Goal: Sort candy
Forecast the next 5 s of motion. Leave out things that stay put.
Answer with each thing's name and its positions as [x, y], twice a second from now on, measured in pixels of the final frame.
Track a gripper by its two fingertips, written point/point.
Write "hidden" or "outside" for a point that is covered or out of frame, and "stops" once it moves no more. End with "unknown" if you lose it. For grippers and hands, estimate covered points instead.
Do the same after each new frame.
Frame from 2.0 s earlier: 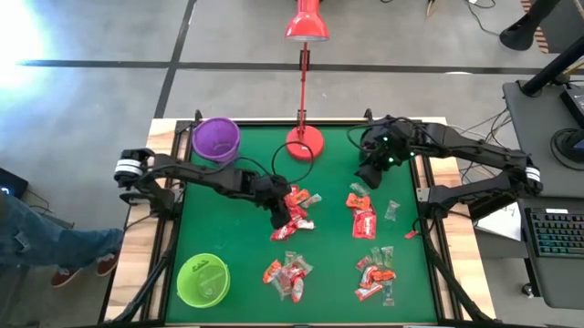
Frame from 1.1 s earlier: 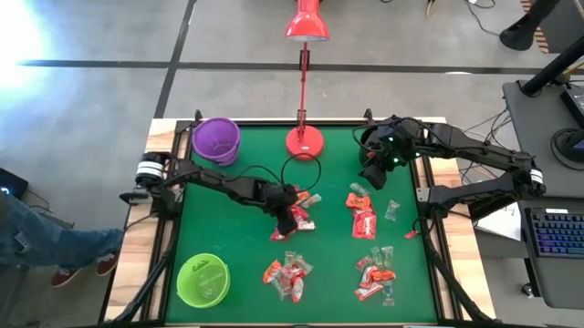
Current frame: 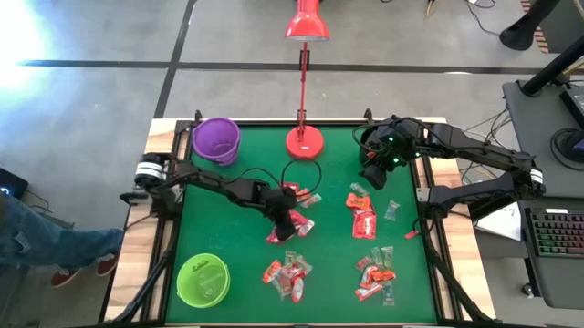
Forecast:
red candy packet: [296, 218] [280, 187] [238, 149] hidden hidden hidden hidden [218, 149] stops
robot's left gripper: [291, 222]/[291, 222] [275, 192]/[275, 192] [235, 152]/[235, 152] [211, 138]/[211, 138] [202, 131]/[202, 131] [209, 133]/[209, 133] [207, 131]/[209, 132] [207, 127]/[211, 129] [205, 119]/[209, 122] [208, 115]/[212, 118] [225, 126]/[228, 129]
robot's right gripper: [358, 175]/[362, 168] [358, 175]/[362, 168] [359, 166]/[364, 158] [356, 140]/[363, 133] [370, 91]/[381, 86] [407, 43]/[421, 41] [406, 41]/[420, 38] [389, 50]/[401, 46] [355, 90]/[364, 86] [330, 140]/[335, 133] [318, 165]/[321, 155]

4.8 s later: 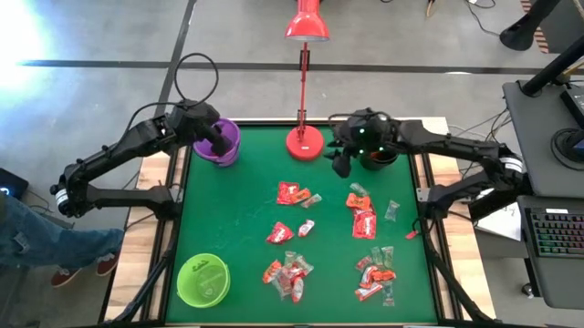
clear-wrapped candy: [311, 200] [311, 200] [311, 200] [311, 200] [311, 200] hidden hidden [271, 159] [272, 155] stops
robot's left gripper: [220, 120]/[224, 124] [225, 126]/[227, 129] [225, 126]/[227, 129] [224, 126]/[227, 130] [224, 126]/[227, 130] [222, 129]/[225, 133] [232, 141]/[233, 145] [249, 150]/[249, 157] [260, 151]/[260, 158] [268, 154]/[267, 161] [268, 154]/[267, 160]
robot's right gripper: [322, 156]/[325, 148] [312, 181]/[314, 172] [310, 199]/[311, 191] [311, 204]/[312, 196] [313, 205]/[314, 198] [315, 202]/[315, 202] [289, 188]/[289, 187] [271, 158]/[271, 158] stops

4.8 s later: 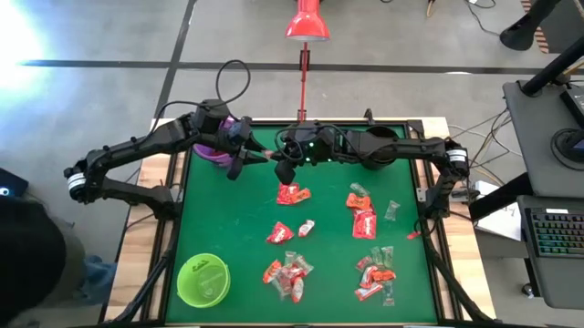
clear-wrapped candy: [271, 154] [271, 153] [271, 153] [262, 165] [239, 196] [216, 226] [204, 249] [200, 266] [205, 273] [215, 284] [215, 284]
robot's left gripper: [269, 154]/[268, 161] [269, 153]/[269, 157] [270, 154]/[270, 154] [267, 156]/[267, 156] [243, 181]/[243, 181] [218, 221]/[218, 221] [190, 256]/[190, 256] [197, 266]/[197, 266] [198, 266]/[196, 269] [207, 237]/[206, 243] [208, 220]/[208, 226]
robot's right gripper: [271, 155]/[271, 155] [271, 155]/[271, 155] [271, 155]/[271, 155] [269, 161]/[273, 156] [279, 164]/[283, 157] [286, 168]/[290, 162] [287, 169]/[291, 162] [288, 169]/[291, 163] [295, 172]/[299, 166] [318, 178]/[323, 172] [353, 182]/[357, 175]

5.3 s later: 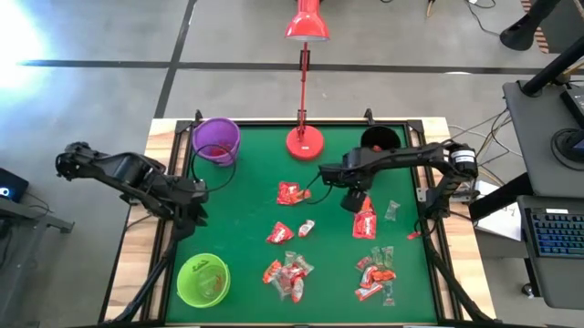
orange-wrapped candy: [358, 201] [358, 201] [358, 201] [354, 199] [349, 179] hidden hidden hidden hidden hidden hidden
robot's left gripper: [206, 218]/[206, 225] [206, 218]/[206, 224] [206, 218]/[206, 224] [207, 219]/[206, 225] [210, 212]/[210, 219] [212, 158]/[216, 164] [181, 115]/[189, 118] [160, 103]/[168, 103] [164, 101]/[171, 102] stops
robot's right gripper: [361, 194]/[364, 186] [359, 207]/[361, 200] [356, 209]/[358, 203] [357, 206]/[357, 206] [345, 189]/[345, 188] [351, 148]/[351, 148] [368, 120]/[368, 120] [379, 117]/[379, 117] [384, 128]/[384, 128] [383, 133]/[384, 133] [375, 126]/[380, 125]

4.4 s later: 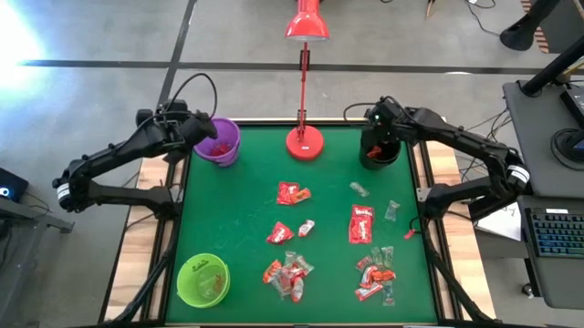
robot's left gripper: [168, 103]/[174, 103] [166, 103]/[172, 104] [177, 99]/[183, 101] [177, 99]/[184, 102] [178, 101]/[185, 104] [181, 101]/[187, 105] [176, 101]/[182, 106] stops
robot's right gripper: [383, 132]/[384, 131] [378, 128]/[382, 128] [353, 132]/[357, 130] [345, 161]/[347, 159] [358, 186]/[362, 185] [354, 183]/[357, 182] [352, 189]/[360, 189] [351, 217]/[361, 216] [353, 226]/[363, 225] [358, 231]/[368, 230] [358, 239]/[367, 238]

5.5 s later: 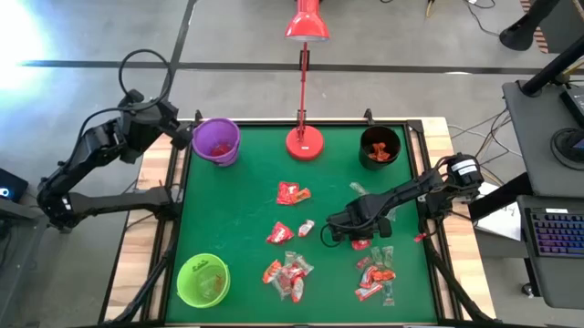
red candy packet: [361, 237] [361, 232] [360, 228] [349, 221] hidden hidden [286, 137] [269, 130] [253, 124] [255, 120] [256, 118]
robot's left gripper: [172, 104]/[177, 108] [169, 104]/[175, 108] [170, 103]/[175, 108] [178, 106]/[183, 111] [186, 107]/[191, 113] [199, 108]/[205, 115] [212, 115]/[219, 120] [215, 117]/[221, 121] [229, 120]/[233, 124] [240, 119]/[243, 122] [249, 117]/[252, 120]
robot's right gripper: [363, 239]/[364, 239] [363, 235]/[364, 235] [361, 229]/[361, 229] [347, 221]/[347, 221] [323, 193]/[323, 193] [312, 163]/[312, 163] [294, 146]/[294, 146] [264, 133]/[264, 133] [254, 125]/[254, 125] [256, 120]/[256, 120] [258, 118]/[258, 118]

